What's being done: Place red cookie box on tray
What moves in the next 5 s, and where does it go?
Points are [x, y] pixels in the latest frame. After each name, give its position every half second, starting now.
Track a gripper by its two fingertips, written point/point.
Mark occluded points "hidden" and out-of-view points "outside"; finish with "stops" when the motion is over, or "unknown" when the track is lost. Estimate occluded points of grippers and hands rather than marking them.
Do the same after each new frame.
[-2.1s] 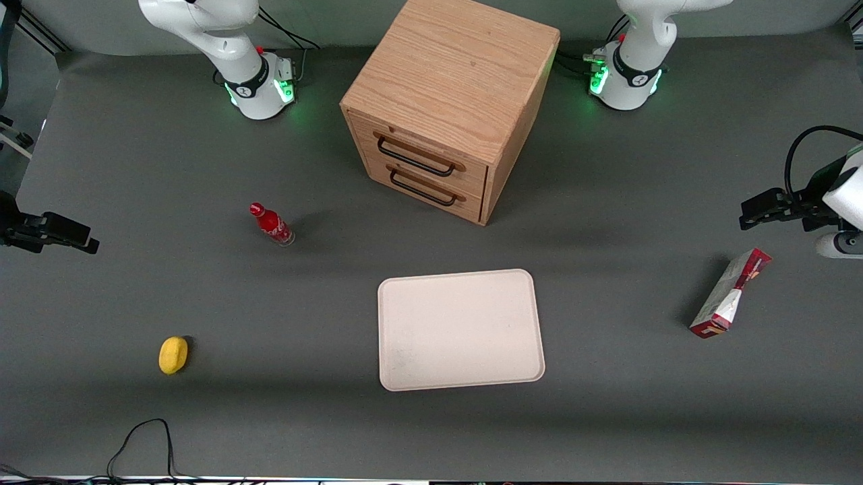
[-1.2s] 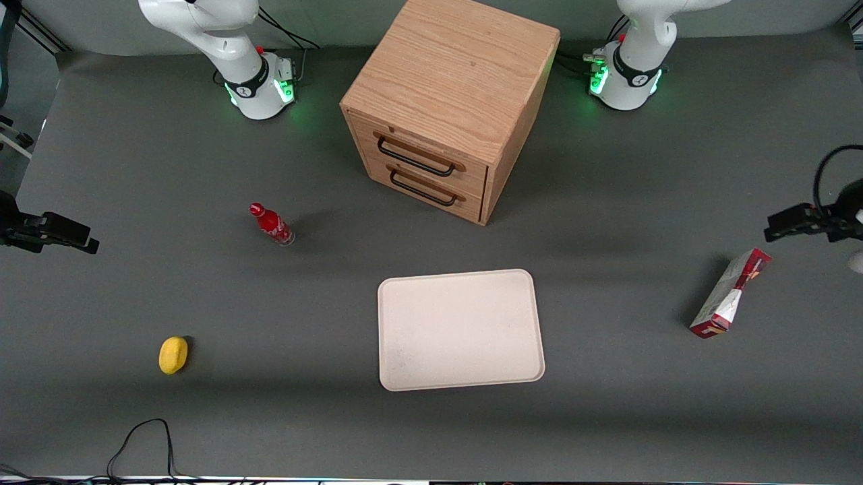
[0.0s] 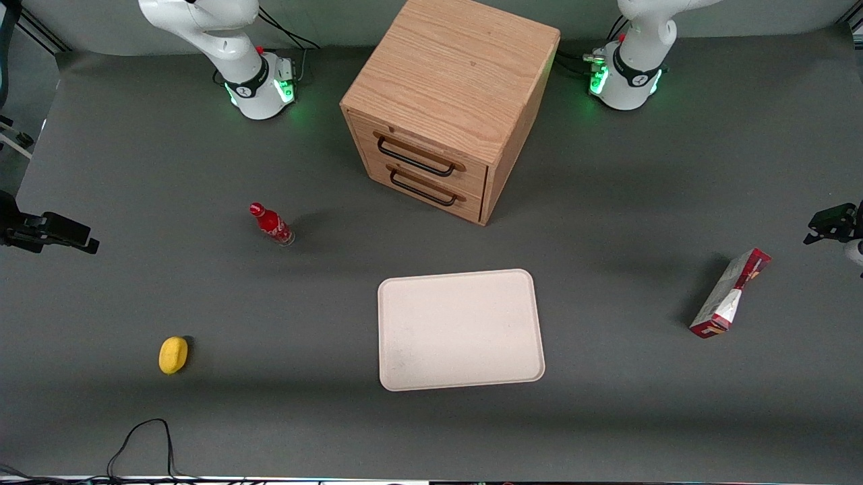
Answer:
red cookie box: [729, 292] [729, 292] [729, 292] [729, 292] [743, 291] [773, 287] [804, 283] [851, 252] [727, 256] [579, 236] [538, 261]
gripper: [808, 241]/[861, 273] [780, 252]/[824, 286] [737, 269]/[775, 298] [725, 277]/[760, 305] [726, 287]/[745, 303] [739, 299]/[740, 299] [822, 281]/[823, 282] outside [733, 261]/[734, 261] [569, 241]/[571, 241] [546, 247]/[547, 247]

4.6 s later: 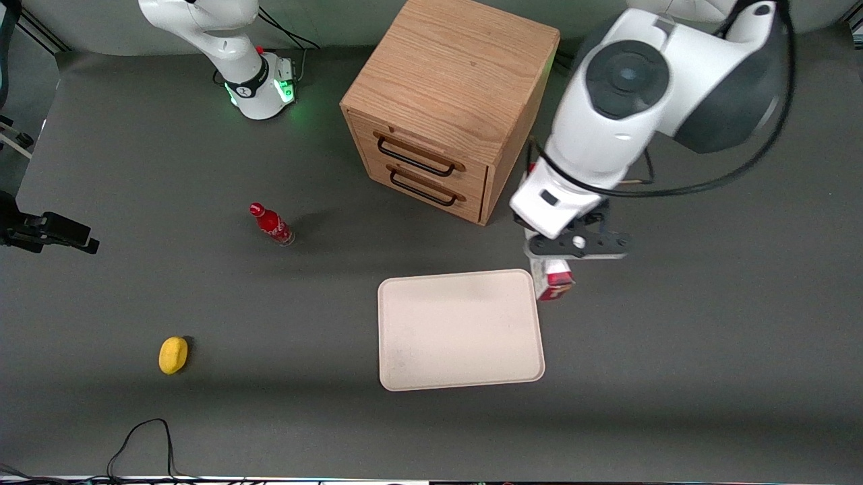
red cookie box: [545, 230] [536, 271] [528, 306] [526, 314] [524, 322] stops
gripper: [546, 234]/[548, 234] [543, 263]/[544, 263] [527, 315]/[528, 315] [523, 326]/[524, 326] [518, 330]/[540, 328] [532, 298]/[579, 294] [599, 241]/[656, 241] [693, 223]/[752, 227] [755, 228]/[814, 231] [740, 237]/[798, 238] [727, 230]/[783, 229]

